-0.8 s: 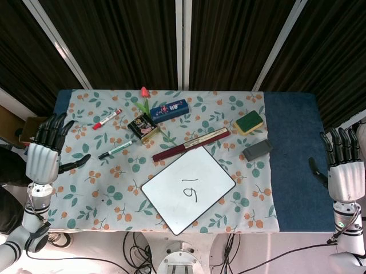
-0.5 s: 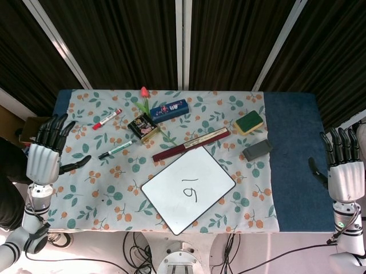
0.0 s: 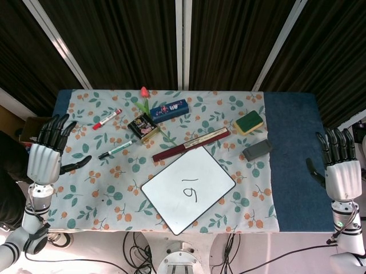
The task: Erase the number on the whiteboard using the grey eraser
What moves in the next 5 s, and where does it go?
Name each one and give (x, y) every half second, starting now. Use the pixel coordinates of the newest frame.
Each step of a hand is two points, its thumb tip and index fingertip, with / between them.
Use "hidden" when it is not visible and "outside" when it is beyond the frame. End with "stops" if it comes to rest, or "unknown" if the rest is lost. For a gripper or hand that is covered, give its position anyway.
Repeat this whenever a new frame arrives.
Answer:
grey eraser: (257, 150) (257, 150) (257, 150) (257, 150) (257, 150) (257, 149) (254, 148) (232, 175) (212, 195) (197, 198) (188, 185)
left robot hand: (91, 157)/(76, 122) (94, 160)/(81, 125) (96, 162)/(84, 127) (96, 162)/(85, 127) (98, 162)/(87, 127) (98, 162)/(87, 127) (97, 163)/(86, 127) (95, 163)/(84, 128) (89, 163)/(78, 127) (85, 163)/(71, 127) (83, 163)/(69, 127)
right robot hand: (308, 159)/(317, 133) (291, 159)/(287, 132) (274, 156)/(261, 131) (266, 156)/(253, 133) (260, 156)/(249, 138) (258, 156)/(249, 142) (255, 154)/(247, 141) (235, 181)/(223, 169) (216, 200)/(201, 191) (202, 202)/(186, 196) (194, 190)/(178, 183)

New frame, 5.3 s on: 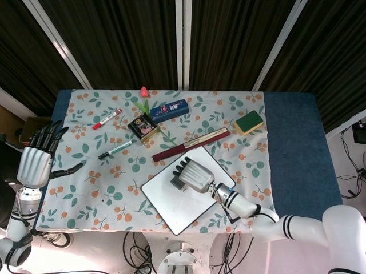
grey eraser: (184, 176) (192, 180) (205, 196) (192, 193) (177, 182) (174, 176) (182, 184) (194, 197) (220, 192) (264, 152) (262, 154)
left robot hand: (82, 164)/(68, 128) (85, 165)/(72, 129) (86, 166)/(74, 130) (83, 165)/(70, 129) (83, 166)/(69, 130) (82, 167)/(69, 131) (84, 169)/(70, 132) (85, 170)/(71, 134) (86, 171)/(73, 134) stops
right robot hand: (189, 180)/(173, 173) (197, 185)/(182, 176) (210, 201)/(195, 192) (198, 197)/(182, 190) (182, 187)/(167, 178) (179, 181)/(164, 171) (187, 190)/(172, 180) (200, 202)/(184, 193) (222, 199)/(209, 186) (264, 159)/(256, 144) (263, 164)/(252, 142)

